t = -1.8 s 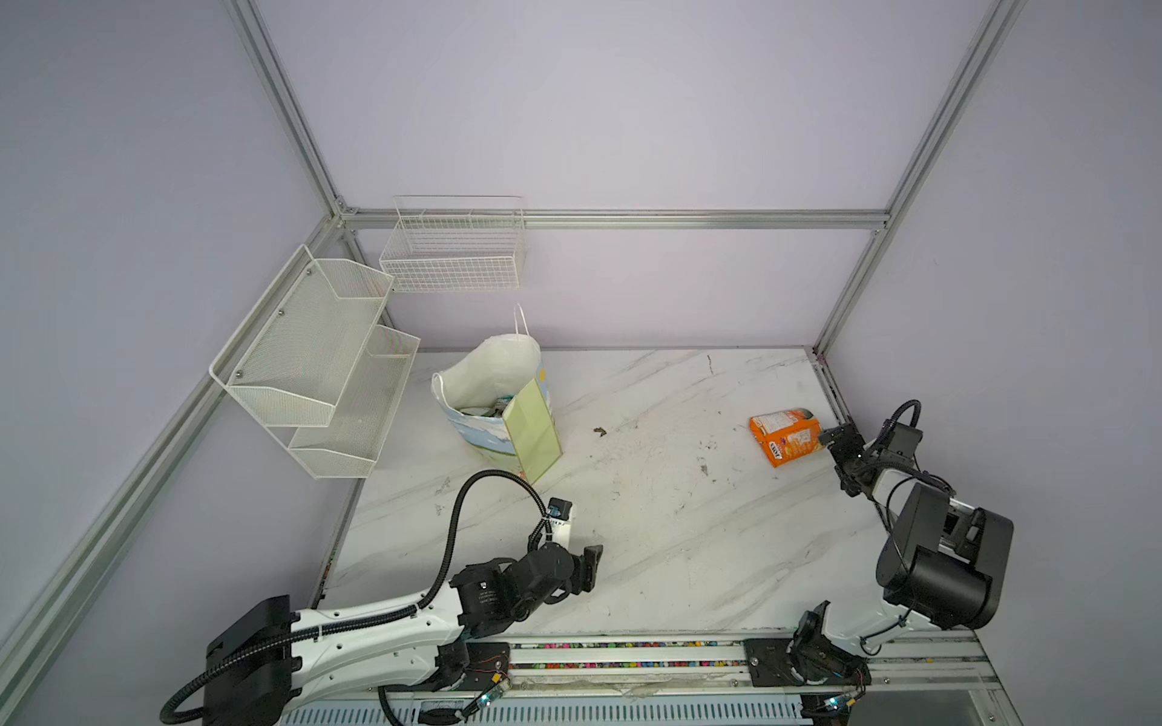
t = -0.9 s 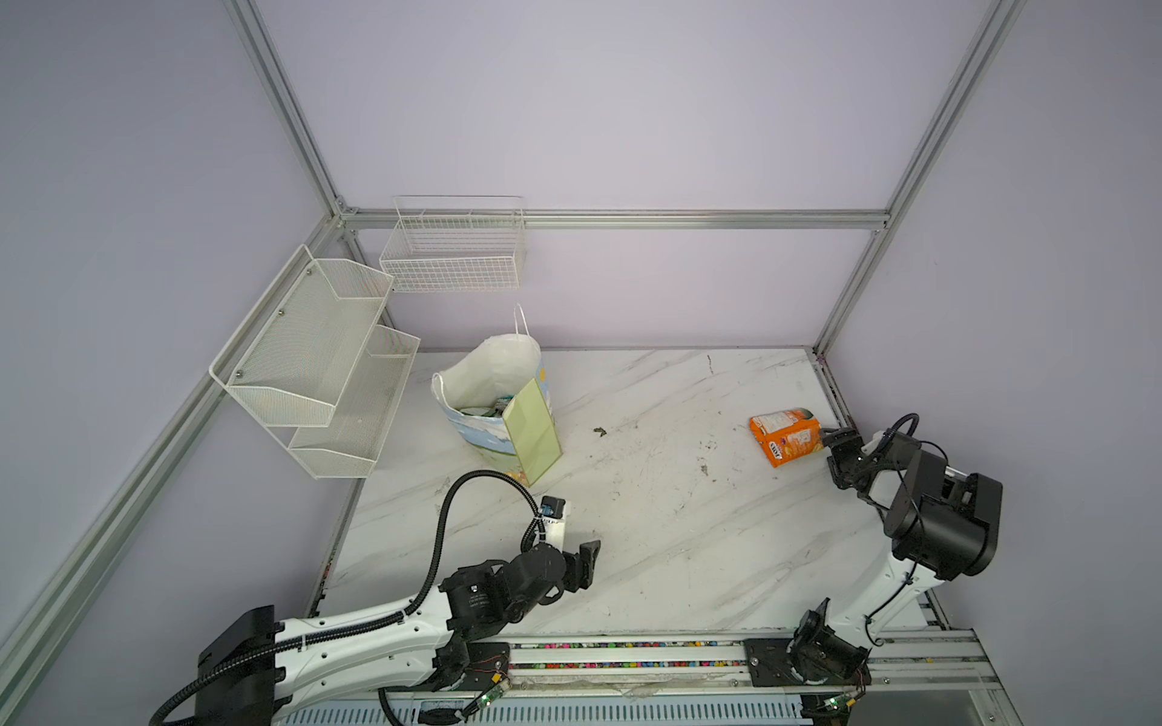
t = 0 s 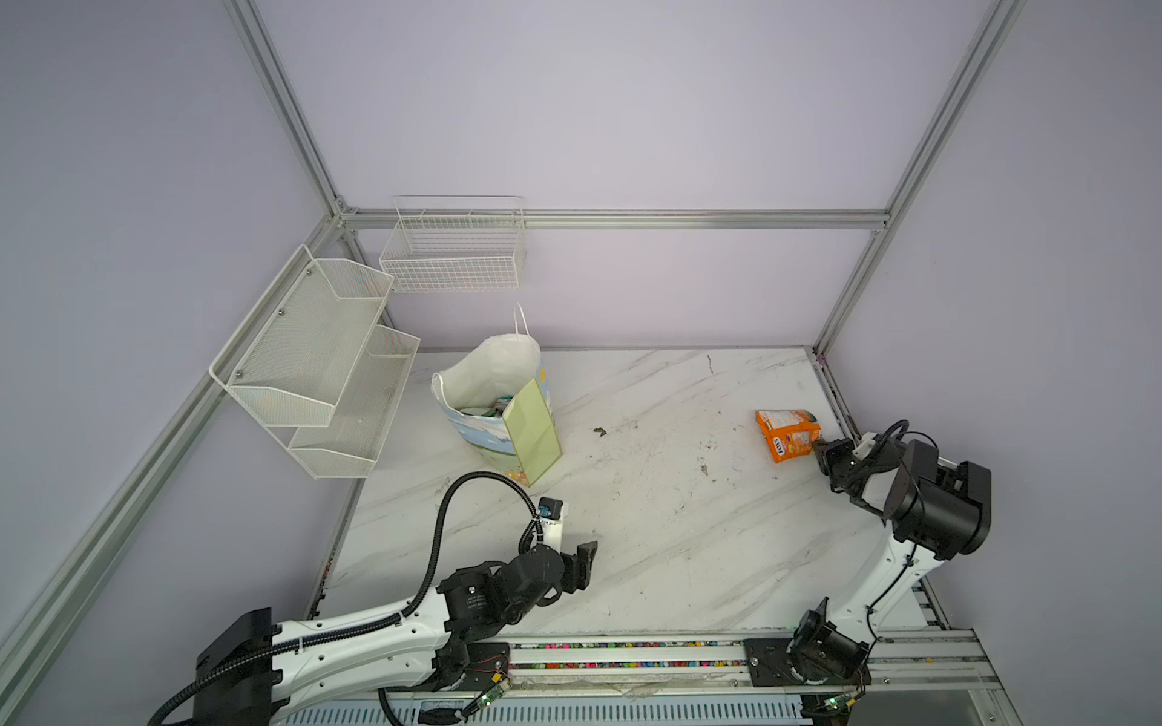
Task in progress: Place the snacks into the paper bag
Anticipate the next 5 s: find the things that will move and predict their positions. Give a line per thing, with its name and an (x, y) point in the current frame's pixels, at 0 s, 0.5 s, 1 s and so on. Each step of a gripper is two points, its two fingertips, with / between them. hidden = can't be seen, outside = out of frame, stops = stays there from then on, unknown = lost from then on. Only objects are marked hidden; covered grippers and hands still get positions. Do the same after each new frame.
orange snack packet: (788, 434) (776, 433) (763, 432) (762, 429) (770, 420) (759, 410) (744, 392) (720, 377) (688, 364) (643, 350) (592, 339)
robot's right gripper: (814, 442)/(815, 446) (807, 442)/(808, 443) (797, 429)/(797, 430) (792, 420)/(793, 421) (788, 398)/(789, 399) (776, 387)/(777, 387) (756, 371)/(758, 372) (730, 353)/(731, 353) (699, 336)/(700, 336) (646, 326)/(648, 326) (593, 317)/(595, 316)

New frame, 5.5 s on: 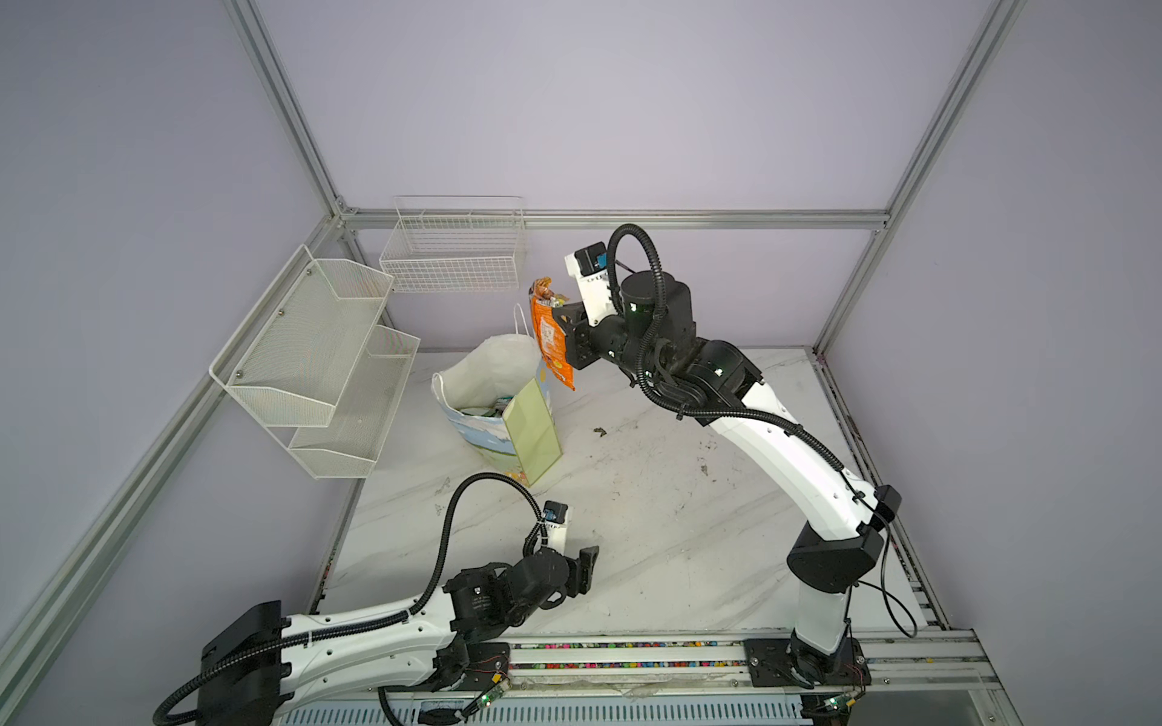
orange snack packet: (552, 334) (519, 348) (501, 350) (490, 344) (480, 337) (472, 332) (468, 334) (464, 351) (471, 365) (476, 380) (480, 396)
robot's right gripper: (551, 314)/(553, 313) (517, 330)/(519, 328) (498, 334)/(499, 333) (489, 316)/(492, 315) (478, 311)/(480, 310) (471, 316)/(473, 315) (465, 320)/(467, 319) (460, 338)/(461, 337) (466, 352)/(468, 351) (471, 359)/(472, 358) (455, 353)/(493, 333)

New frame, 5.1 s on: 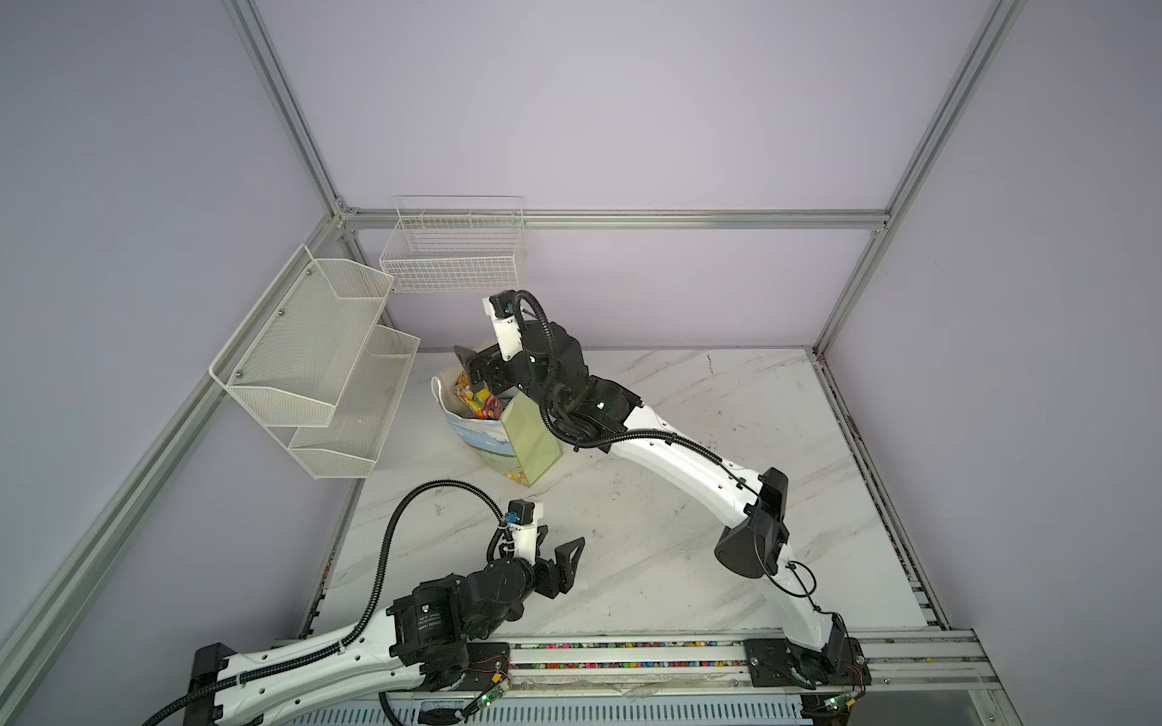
robot's left gripper: (549, 529)/(584, 541) (540, 527)/(576, 538) (516, 523)/(555, 528) (503, 517)/(543, 520) (499, 515)/(539, 517) (486, 499)/(531, 500) (444, 455)/(498, 446) (451, 418)/(501, 407) stops
robot's right gripper: (454, 350)/(502, 326) (488, 321)/(539, 309) (493, 357)/(538, 346) (513, 362)/(539, 356) (532, 349)/(534, 349) (521, 354)/(546, 347) (525, 362)/(537, 358) (529, 361)/(530, 360) (532, 360)/(533, 359) (543, 358)/(544, 358) (564, 363)/(566, 363)

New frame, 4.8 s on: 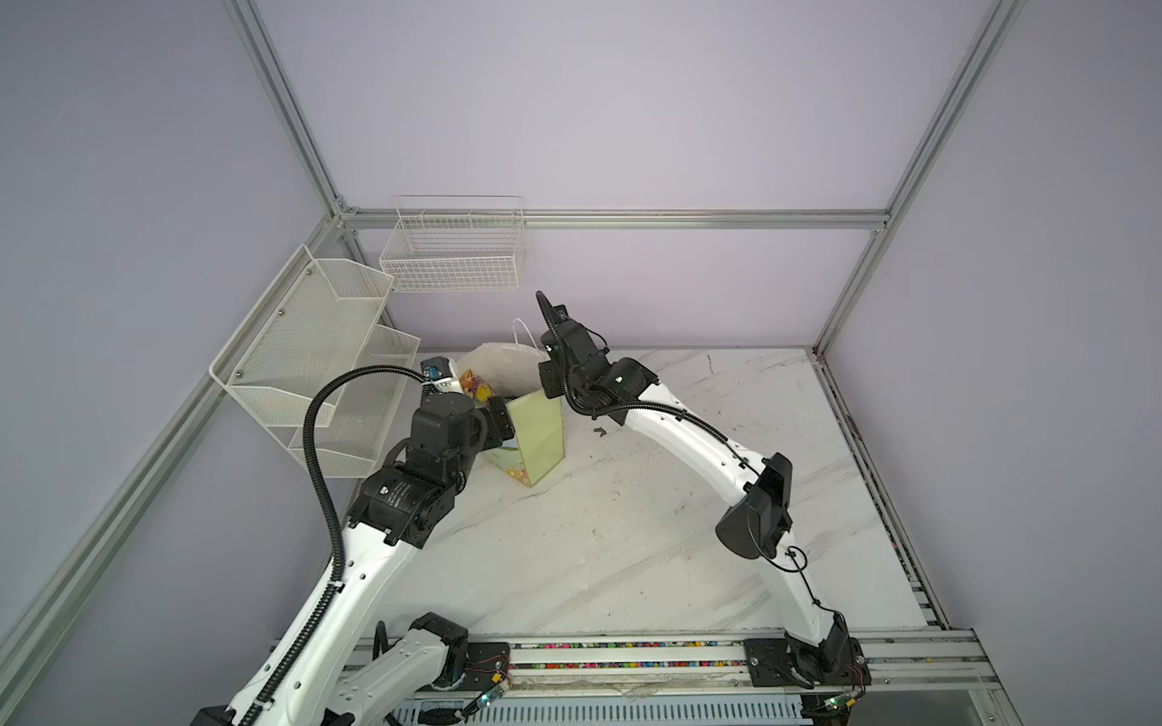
orange snack packet: (481, 399) (501, 401) (557, 408) (569, 417) (574, 413) stops
green and blue paper bag: (507, 410) (527, 412) (579, 414) (593, 421) (598, 419) stops
robot's left gripper: (451, 411)/(501, 399) (453, 411)/(503, 399) (471, 413)/(519, 403) (498, 411)/(545, 407) (503, 408)/(550, 405) (512, 400)/(559, 397) (503, 396)/(554, 395) (469, 393)/(527, 390) (451, 406)/(510, 399) (439, 427)/(496, 418) (433, 438)/(489, 428)
robot's right gripper: (556, 362)/(557, 361) (577, 365)/(579, 365) (628, 366)/(629, 365) (648, 374)/(650, 374) (654, 372)/(656, 372) (650, 369)/(662, 368) (633, 359)/(681, 353) (686, 325)/(741, 326) (747, 342)/(801, 353) (772, 360)/(822, 376) (774, 398)/(823, 411)

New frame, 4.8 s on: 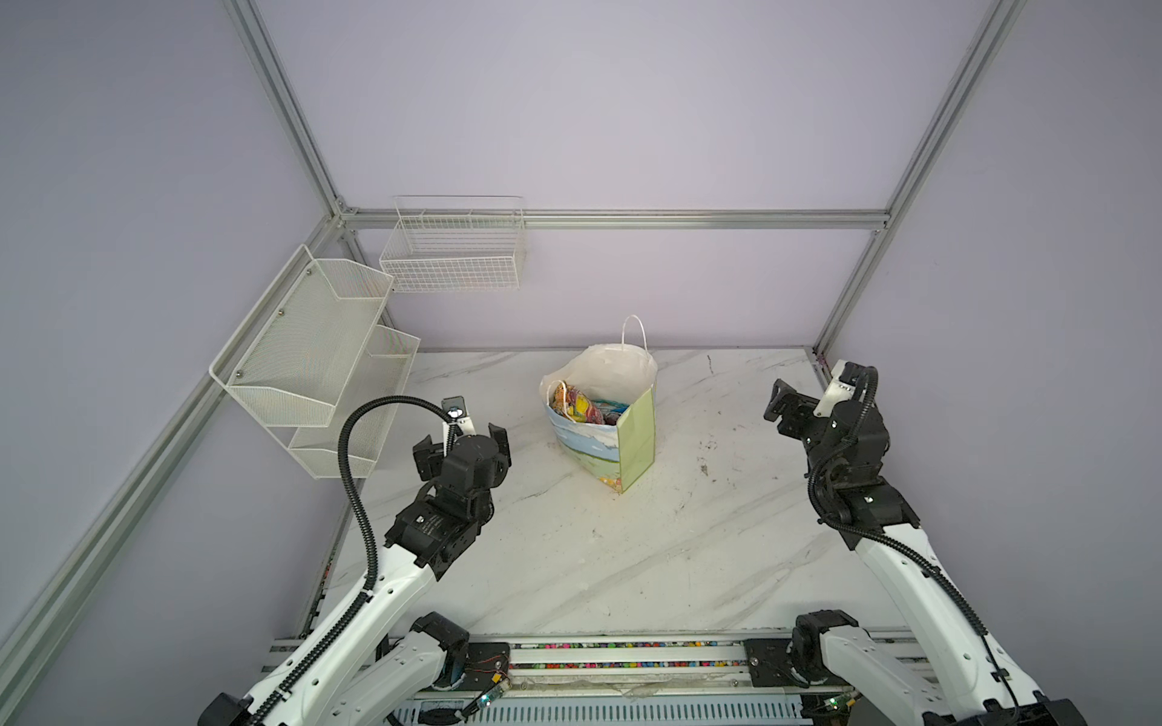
robot's left gripper: (432, 437)/(489, 426) (437, 446)/(490, 436) (439, 456)/(488, 450) (429, 481)/(477, 473) (413, 494)/(462, 477) (405, 498)/(453, 475) (396, 494)/(445, 468) (386, 496)/(433, 466) (389, 491)/(436, 462) (388, 488)/(434, 458) (392, 482)/(439, 455)
robot's right gripper: (777, 382)/(827, 397) (771, 421)/(820, 435) (771, 438)/(819, 450) (770, 446)/(818, 459) (779, 445)/(828, 460) (790, 447)/(838, 466) (803, 446)/(851, 467) (792, 443)/(839, 461) (775, 453)/(822, 469) (768, 451)/(813, 465) (756, 445)/(801, 457)

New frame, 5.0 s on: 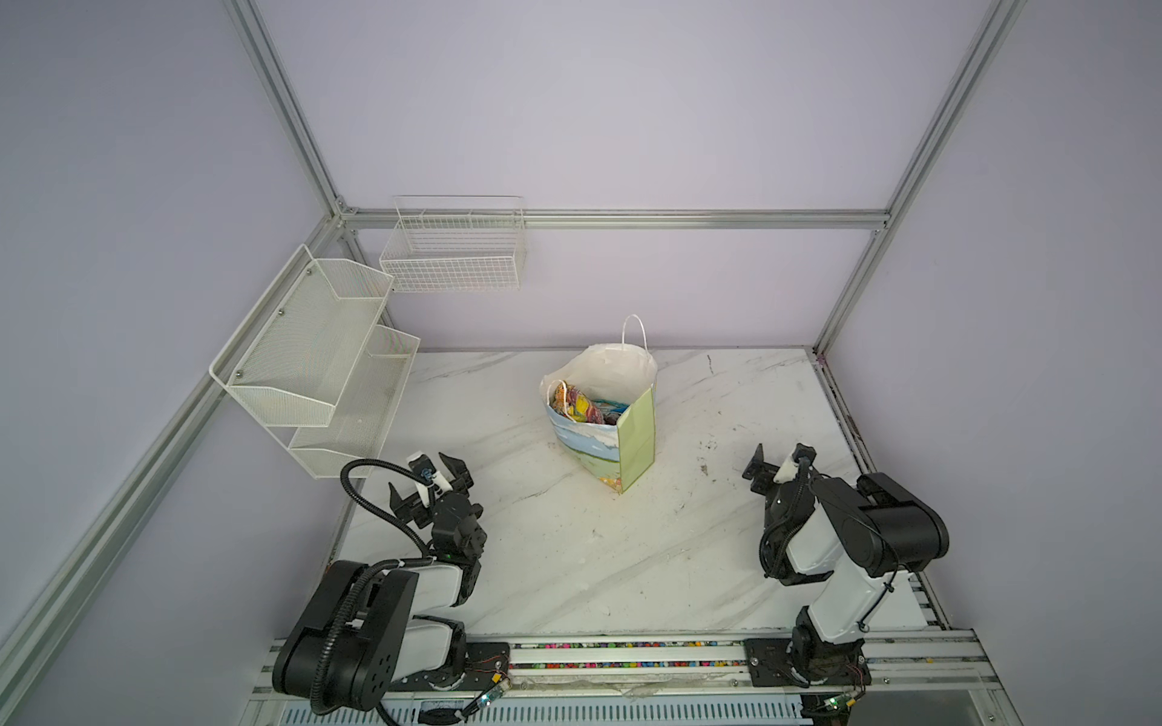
robot's left gripper: (392, 482)/(439, 455) (397, 478)/(445, 454) (407, 472)/(455, 457) (411, 462)/(461, 446) (430, 465)/(478, 456) (443, 462)/(490, 459) (441, 451)/(486, 447) stops
robot's right gripper: (759, 446)/(803, 459) (748, 442)/(792, 450) (746, 436)/(790, 443) (746, 434)/(790, 441) (744, 421)/(789, 427) (737, 423)/(782, 427) (748, 411)/(792, 420) stops

